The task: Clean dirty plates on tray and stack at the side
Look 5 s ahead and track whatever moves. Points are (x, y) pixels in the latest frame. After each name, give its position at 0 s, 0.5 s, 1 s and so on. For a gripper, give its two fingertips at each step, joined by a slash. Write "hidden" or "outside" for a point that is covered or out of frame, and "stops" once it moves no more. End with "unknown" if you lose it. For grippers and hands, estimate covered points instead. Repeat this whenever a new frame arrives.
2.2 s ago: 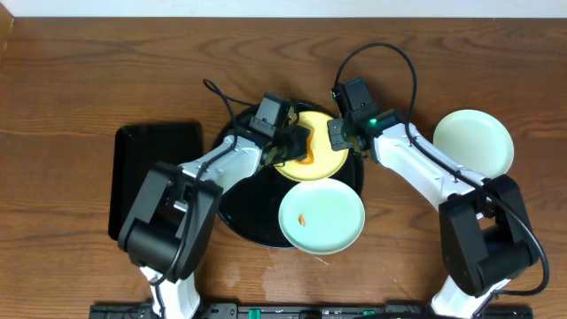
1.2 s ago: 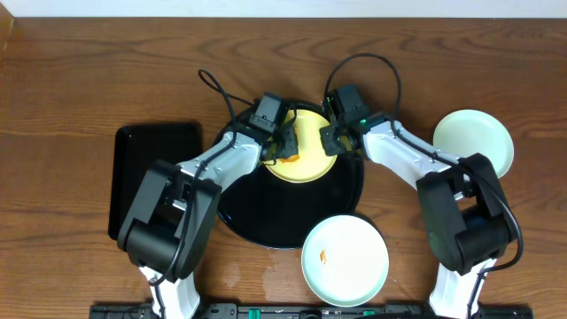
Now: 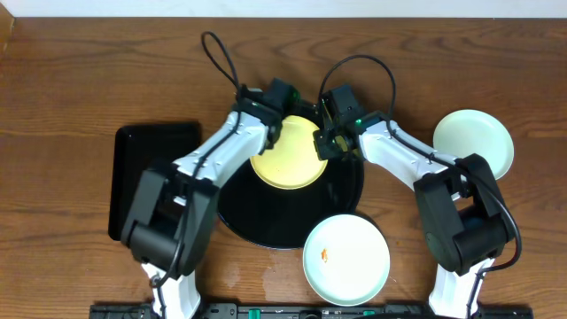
orange and green sponge: (264, 137) (184, 146) (182, 161) (179, 177) (177, 189) stops
robot's left gripper: (235, 134)/(237, 134) (173, 145)/(175, 145) (177, 174)/(191, 168) (243, 149)/(245, 149) (253, 156)/(254, 155) (248, 143)/(255, 141) (255, 160)/(256, 160) (254, 164)/(256, 164) (253, 163)/(254, 163) (253, 163)/(254, 162) (228, 164)/(247, 157)
robot's right gripper: (326, 145)/(326, 145) (326, 146)/(326, 146) (326, 146)/(326, 146) (326, 146)/(326, 146) (327, 148)/(327, 148) (327, 149)/(327, 149) (327, 149)/(327, 149) (326, 150)/(326, 150) (321, 158)/(322, 158) (305, 156)/(306, 156) (310, 144)/(313, 143)

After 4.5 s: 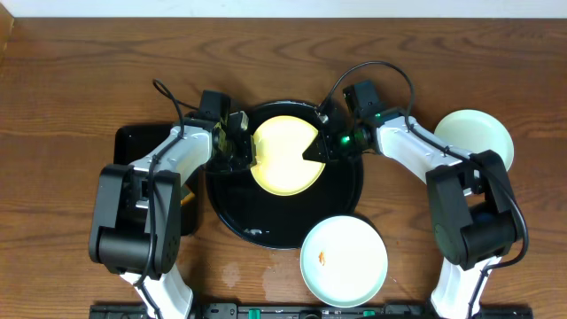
yellow plate: (288, 155) (293, 144) (297, 136) (296, 140) (295, 143) (303, 135) (317, 128) (375, 127) (501, 135) (475, 141) (470, 142)
robot's left gripper: (253, 163)/(254, 162) (228, 164)/(247, 157) (184, 154)/(206, 144) (155, 162)/(184, 146) stops
robot's right gripper: (305, 156)/(306, 156) (310, 144)/(313, 143) (317, 136)/(320, 134) (307, 145)/(310, 142) (312, 140)/(315, 137) (312, 138)/(315, 136) (314, 143)/(318, 140) (404, 111)/(407, 113) (510, 154)/(511, 157) (500, 143)/(511, 167) (398, 156)/(419, 158)

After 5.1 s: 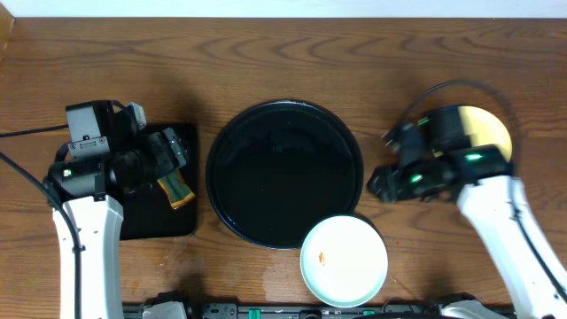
pale green plate: (344, 261) (344, 261) (334, 236) (322, 207) (311, 178) (308, 172) (307, 169) (306, 166) (305, 163) (305, 159) (305, 158)
robot's left gripper: (153, 164)/(186, 145) (153, 164)/(186, 145) (153, 164)/(186, 145) (153, 164)/(186, 145) (153, 164)/(186, 145) (153, 164)/(186, 145) (153, 164)/(186, 145) (153, 164)/(186, 145) (153, 163)/(186, 145) (155, 170)/(187, 151) (162, 200)/(181, 187)
robot's right gripper: (370, 185)/(393, 181) (347, 221)/(363, 209) (349, 208)/(349, 208) (328, 156)/(329, 156) (322, 124)/(340, 110) (337, 173)/(350, 176) (336, 168)/(353, 173) (342, 155)/(342, 155) (334, 153)/(347, 153) (340, 154)/(340, 154) (340, 155)/(340, 155)

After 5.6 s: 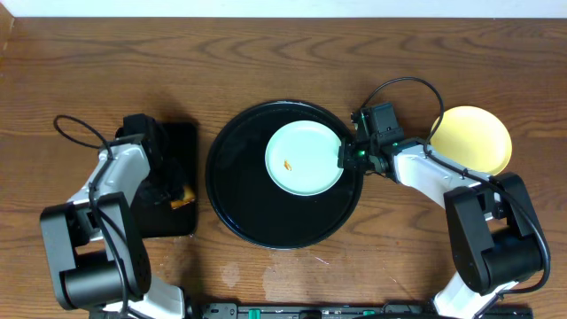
pale green plate: (305, 158) (305, 158) (305, 158) (305, 158) (307, 159) (307, 159) (306, 157) (305, 155) (301, 156) (291, 154) (288, 154)
orange and green sponge: (175, 188) (178, 191) (194, 182) (237, 147) (288, 171) (289, 172) (289, 171) (290, 170) (294, 168) (278, 160) (272, 157)
robot's left gripper: (171, 198)/(176, 195) (161, 184)/(179, 172) (175, 194)/(177, 193) (236, 139)/(238, 139) (288, 164)/(290, 164) (288, 167)/(290, 166) (289, 165)/(290, 165) (289, 164)/(291, 164) (294, 162)/(296, 162) (260, 150)/(262, 150) (260, 150)/(262, 150)
robot's right gripper: (340, 155)/(340, 155) (340, 155)/(340, 155) (340, 155)/(340, 155) (340, 155)/(340, 155) (339, 147)/(344, 146) (335, 149)/(344, 147) (325, 149)/(330, 147) (328, 150)/(329, 150) (334, 148)/(334, 148) (327, 148)/(327, 148) (313, 152)/(321, 150)

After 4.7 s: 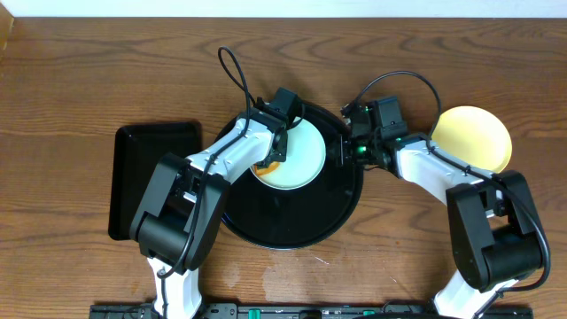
pale green plate: (287, 153) (288, 154) (289, 153) (283, 152) (296, 152) (304, 152) stops
orange and green sponge: (271, 157) (273, 158) (271, 157) (262, 155) (247, 153) (215, 161) (172, 176) (164, 181) stops
robot's left gripper: (257, 150)/(259, 150) (264, 151)/(266, 152) (264, 151)/(266, 151) (245, 150)/(247, 150) (223, 142)/(225, 142) (223, 155)/(225, 155) (155, 165)/(157, 164) (188, 156)/(203, 150) (259, 146)/(267, 144) (270, 158)/(272, 158) (270, 158)/(271, 158)
robot's right gripper: (326, 151)/(326, 151) (319, 143)/(319, 143) (324, 148)/(324, 148) (322, 146)/(322, 146) (325, 146)/(335, 147) (337, 139)/(349, 138) (337, 142)/(349, 141) (335, 143)/(351, 141) (335, 143)/(351, 141) (338, 145)/(349, 144) (338, 150)/(346, 151)

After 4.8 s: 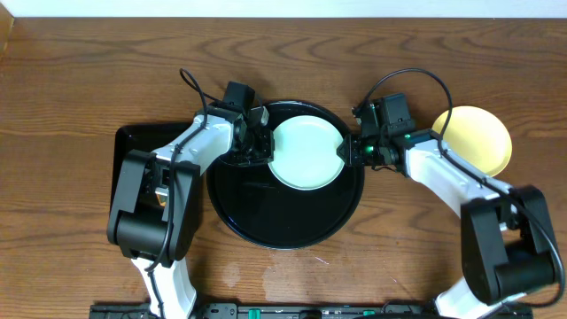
pale green plate: (307, 152) (305, 152) (303, 151) (299, 150) (295, 150) (282, 162) (282, 159) (298, 143) (391, 107) (471, 129) (474, 139)
robot's left gripper: (270, 158)/(271, 158) (269, 158)/(271, 158) (267, 157)/(269, 156) (247, 161)/(267, 154) (188, 150)/(214, 139) (157, 159)/(183, 144) stops
robot's right gripper: (338, 151)/(347, 151) (325, 152)/(330, 152) (324, 150)/(325, 150) (329, 144)/(331, 144) (323, 140)/(326, 138) (300, 157)/(302, 155) (303, 154)/(305, 152) (315, 146)/(317, 144) (406, 111)/(409, 112) (499, 148)/(501, 152) (495, 130)/(511, 165)

